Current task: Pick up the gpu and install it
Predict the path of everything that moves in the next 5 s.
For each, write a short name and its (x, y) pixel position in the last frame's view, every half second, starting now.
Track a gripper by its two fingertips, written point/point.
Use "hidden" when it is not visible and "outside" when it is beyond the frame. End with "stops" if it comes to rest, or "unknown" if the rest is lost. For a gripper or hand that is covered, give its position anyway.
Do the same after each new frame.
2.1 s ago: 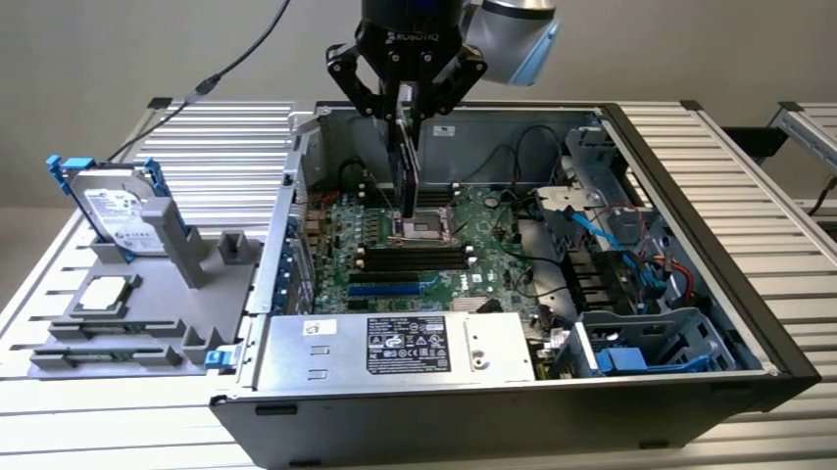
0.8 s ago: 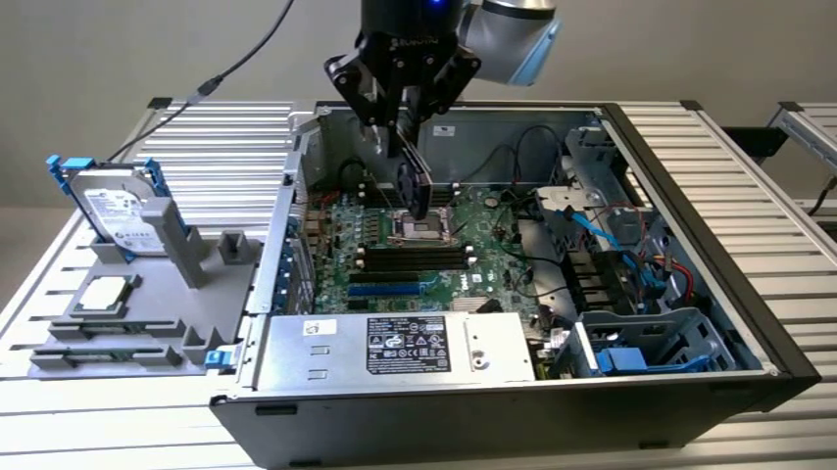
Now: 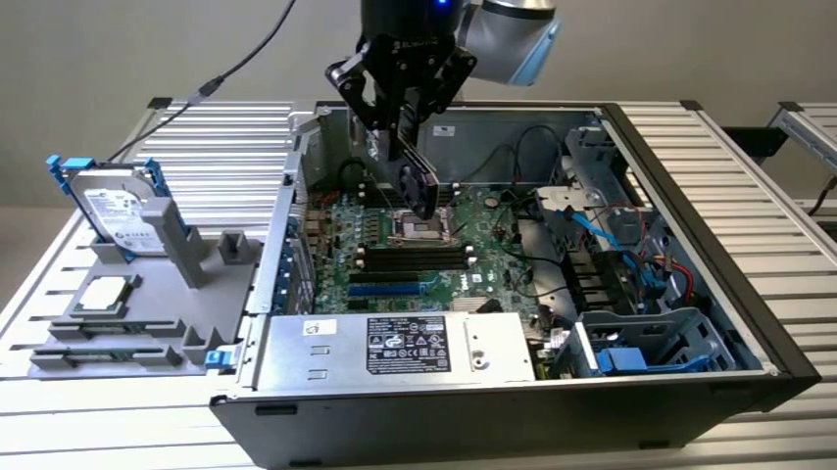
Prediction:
graphics card: (399, 161) (396, 161) (394, 161) (391, 161) (389, 161) (388, 162) (386, 163) stops

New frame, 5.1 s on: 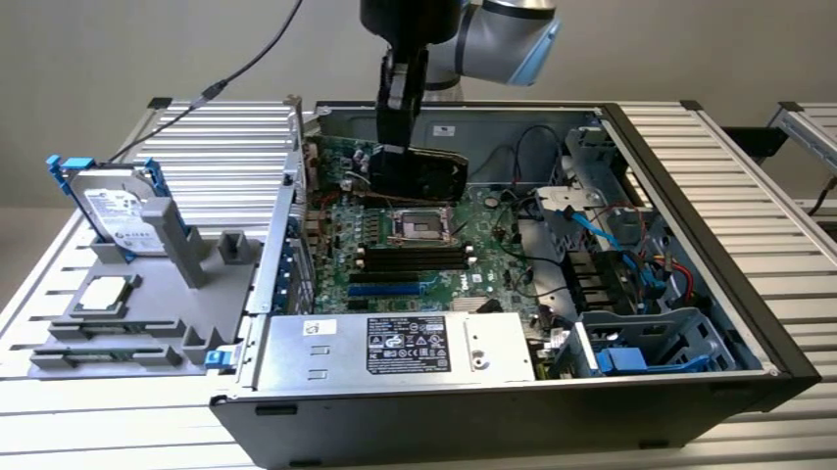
graphics card: (383, 168) (383, 177) (383, 186) (382, 195) (382, 204) (383, 210) (383, 214) (383, 216) (382, 221) (379, 226) (378, 232)
gripper: (397, 157)/(395, 168) (395, 172)/(397, 182) (394, 179)/(395, 189) (394, 185)/(395, 196) (394, 191)/(395, 202) (394, 198)/(395, 209) (394, 203)/(395, 215) (395, 205)/(396, 216) (395, 210)/(396, 221) (392, 216)/(393, 227) (390, 222)/(391, 233)

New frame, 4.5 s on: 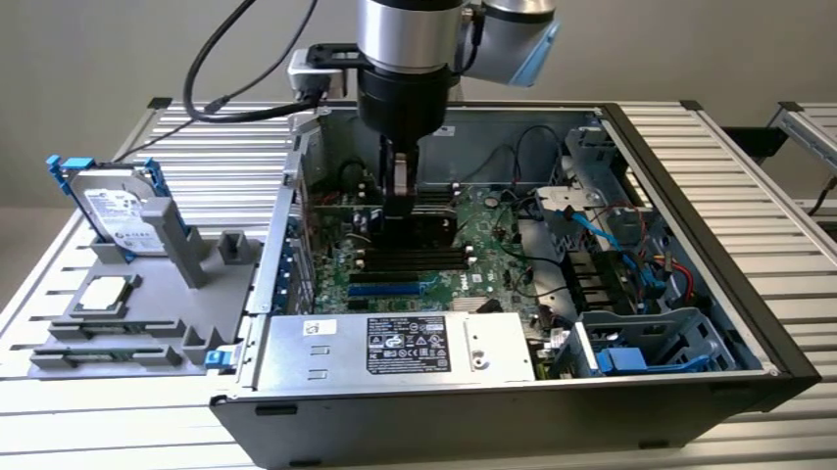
graphics card: (379, 226) (378, 232) (378, 237) (377, 243) (376, 247) (375, 251) (374, 256) (373, 260) stops
gripper: (392, 216)/(393, 227) (390, 222)/(391, 233) (390, 227)/(391, 238) (390, 232)/(391, 243) (390, 236)/(391, 247) (390, 240)/(390, 251) (389, 244)/(389, 256) (386, 248)/(386, 259) stops

